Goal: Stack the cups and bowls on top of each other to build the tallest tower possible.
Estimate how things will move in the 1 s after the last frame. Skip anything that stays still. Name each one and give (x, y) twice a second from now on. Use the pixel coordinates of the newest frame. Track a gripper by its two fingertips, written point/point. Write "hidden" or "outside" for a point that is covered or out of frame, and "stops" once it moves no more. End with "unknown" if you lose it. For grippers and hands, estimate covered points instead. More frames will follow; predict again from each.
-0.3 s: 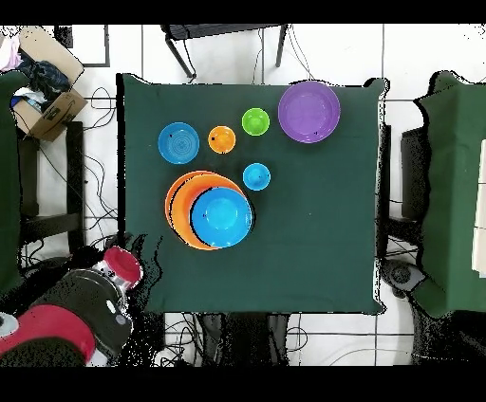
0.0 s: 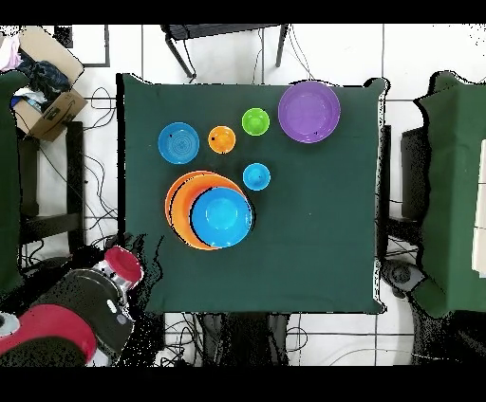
gripper: (131, 253)/(148, 238) (153, 245)/(171, 232) (163, 241)/(182, 228)

